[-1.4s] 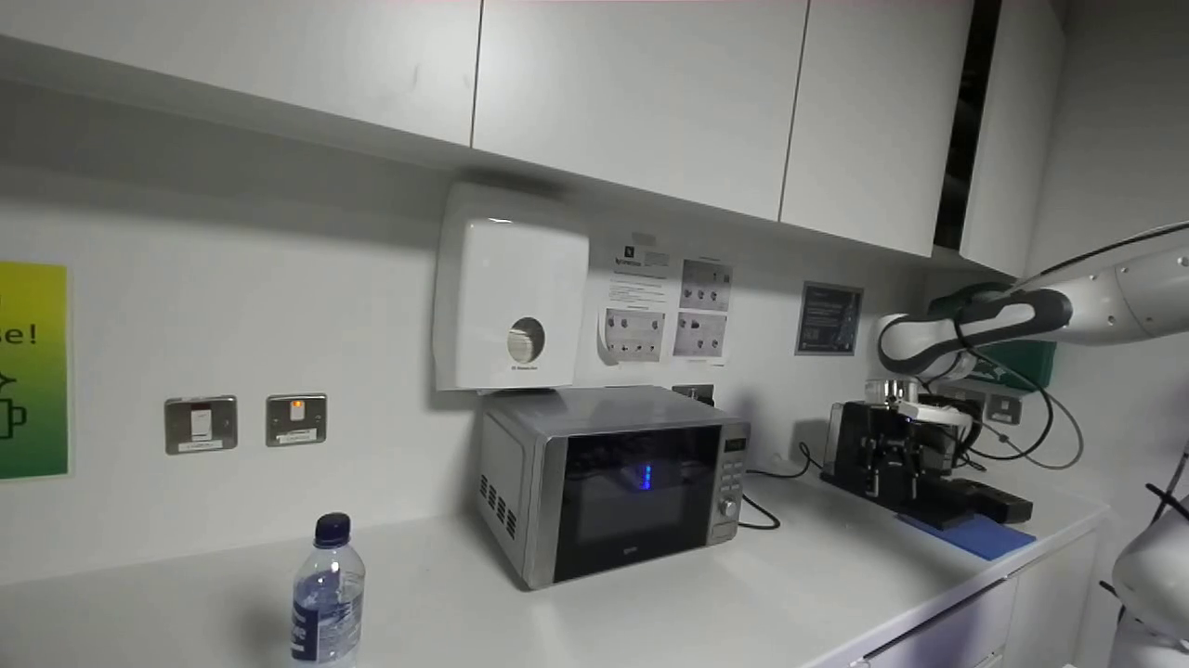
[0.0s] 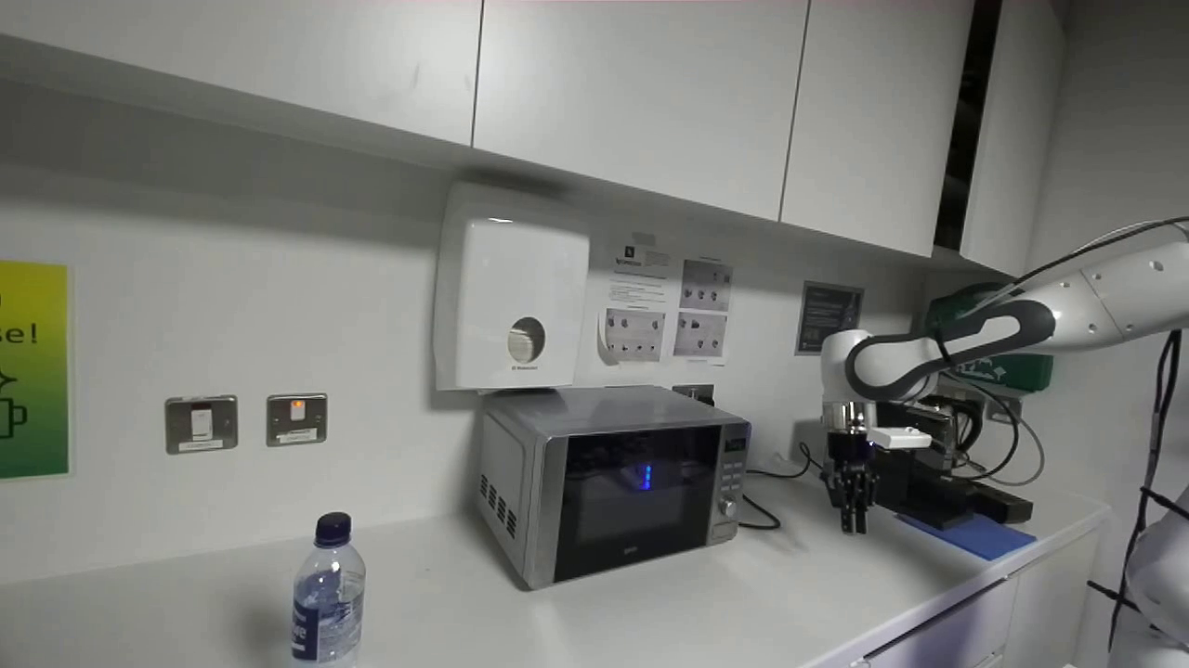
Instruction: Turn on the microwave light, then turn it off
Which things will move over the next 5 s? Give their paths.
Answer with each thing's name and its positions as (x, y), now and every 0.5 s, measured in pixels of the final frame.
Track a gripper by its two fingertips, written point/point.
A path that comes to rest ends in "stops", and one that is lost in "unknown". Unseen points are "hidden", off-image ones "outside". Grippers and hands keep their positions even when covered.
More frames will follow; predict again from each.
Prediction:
gripper: (860, 531)/(849, 534) (826, 522)/(826, 522) (791, 509)/(791, 509) (762, 496)/(762, 496) (756, 490)/(756, 490) (757, 492)/(756, 492) (757, 494)/(756, 494) (749, 498)/(749, 498) (740, 495)/(740, 495) stops

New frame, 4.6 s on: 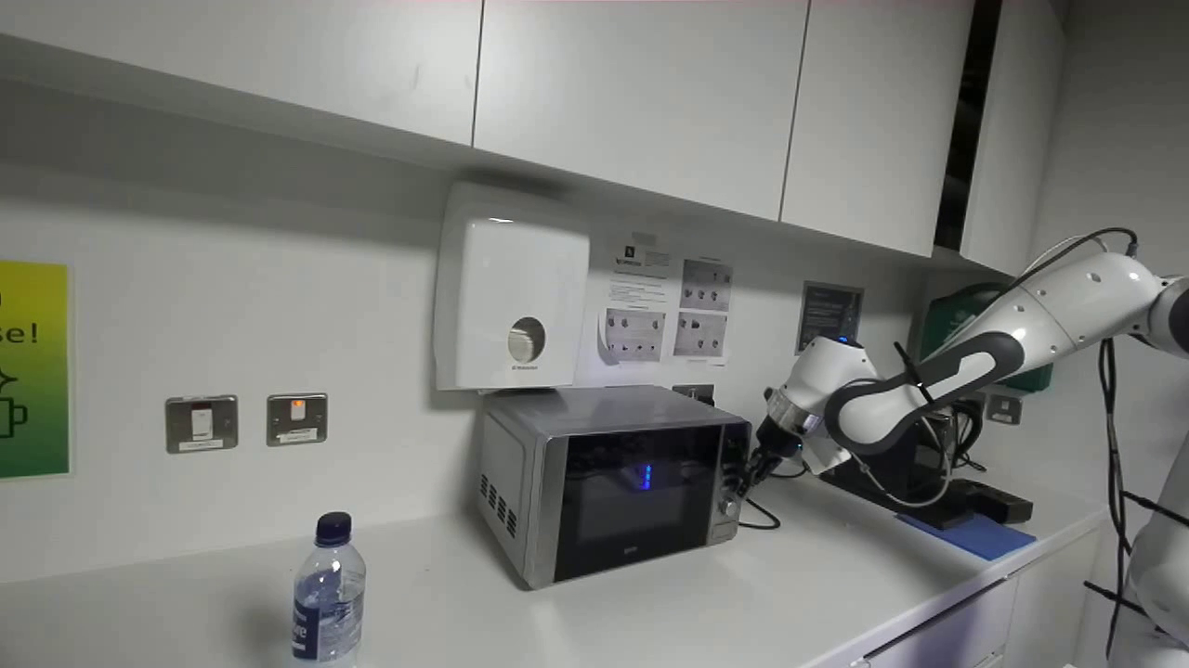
gripper: (740, 495)/(739, 495) (739, 494)/(739, 494) (739, 492)/(738, 492) (741, 492)/(740, 492) (742, 489)/(742, 489) (741, 489)/(741, 489) (738, 494)/(737, 495) (736, 498)/(736, 498) (746, 502)/(745, 502) (766, 512)/(766, 513) (797, 517)/(797, 517)

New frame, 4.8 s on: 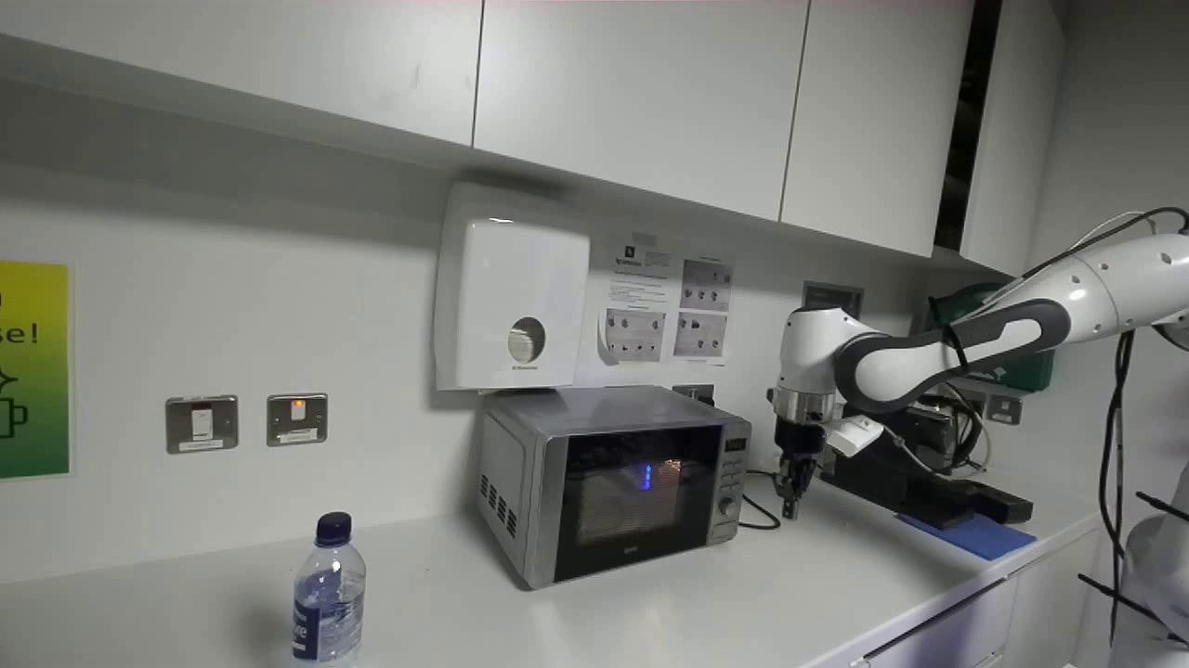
gripper: (788, 517)/(787, 517) (803, 512)/(803, 512) (808, 500)/(808, 500) (821, 489)/(821, 489) (833, 482)/(833, 482) (835, 483)/(834, 483) (835, 483)/(834, 483) (835, 485)/(835, 485) (847, 494)/(846, 494) (851, 499)/(851, 499) (855, 502)/(854, 502)

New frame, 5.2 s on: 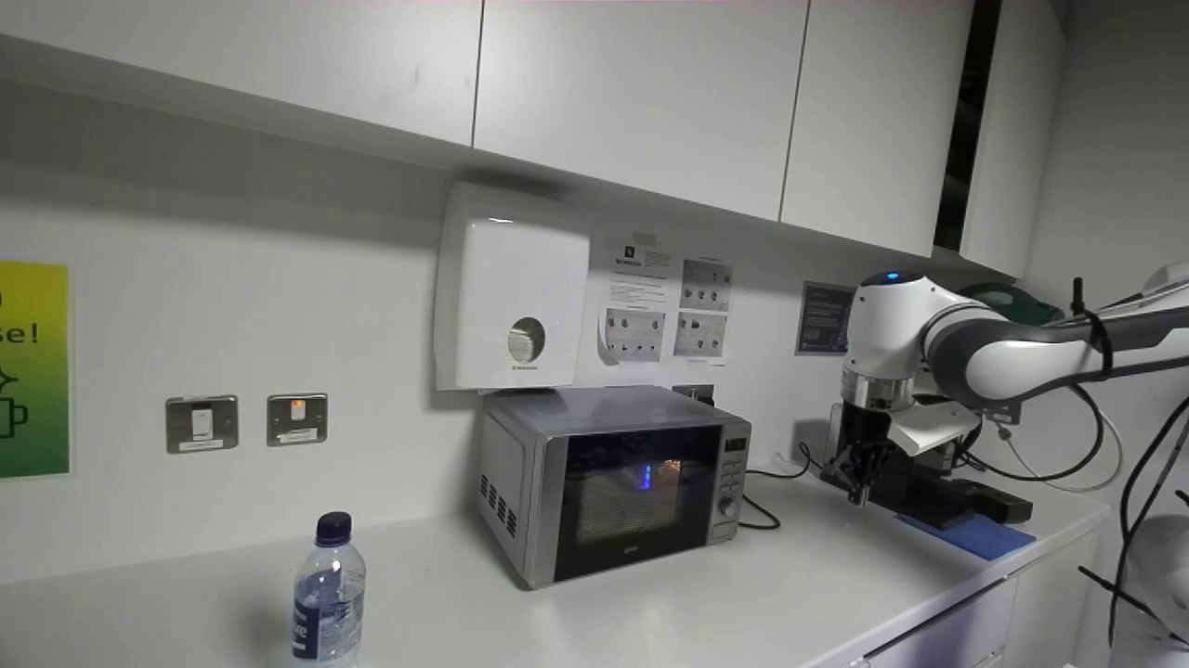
gripper: (855, 502)/(854, 502) (854, 501)/(854, 501) (854, 501)/(854, 501) (854, 501)/(854, 501) (854, 501)/(854, 501) (854, 501)/(854, 501) (845, 506)/(845, 506) (814, 507)/(814, 507) (788, 506)/(787, 506) (771, 498)/(771, 499) (747, 495)/(747, 495)

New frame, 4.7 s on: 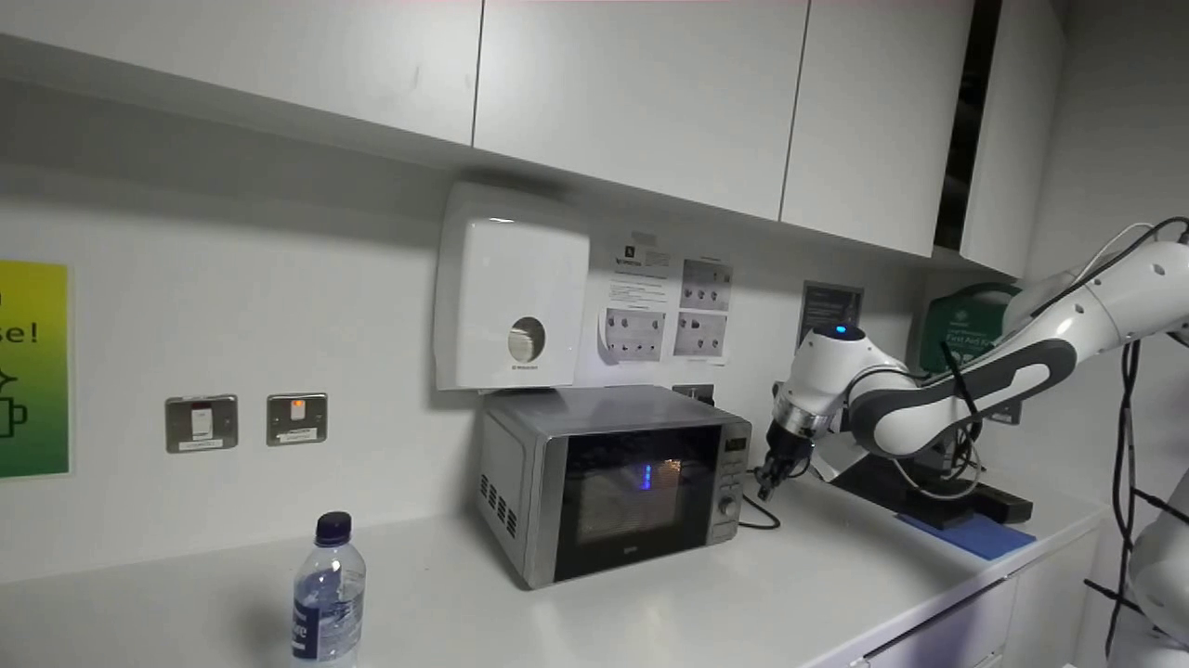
gripper: (762, 497)/(762, 497) (737, 491)/(737, 491) (735, 491)/(735, 491) (736, 484)/(735, 484) (737, 488)/(736, 488) (736, 492)/(736, 493) (735, 494)/(735, 495) (731, 492)/(731, 492) stops

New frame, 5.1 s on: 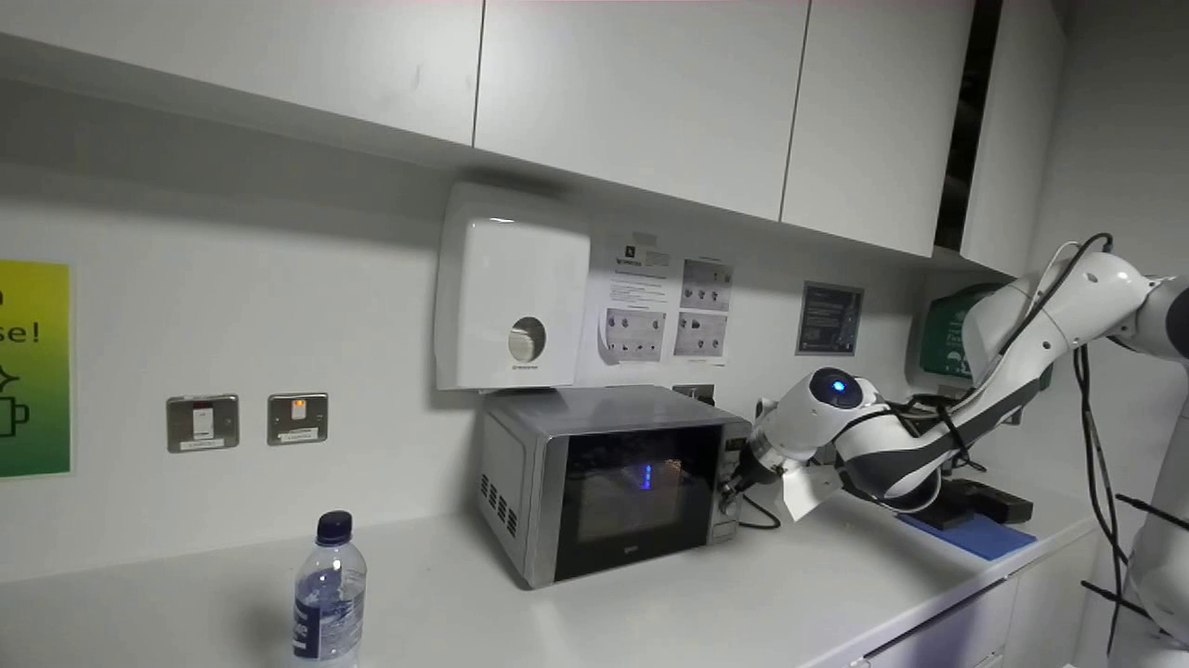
gripper: (724, 495)/(724, 495) (730, 483)/(729, 483) (730, 496)/(729, 496) (730, 510)/(730, 510) (743, 514)/(743, 515) (764, 511)/(764, 511) (789, 512)/(789, 513) (830, 510)/(830, 510) (843, 494)/(843, 494) (835, 487)/(834, 488) (830, 487)/(822, 489)

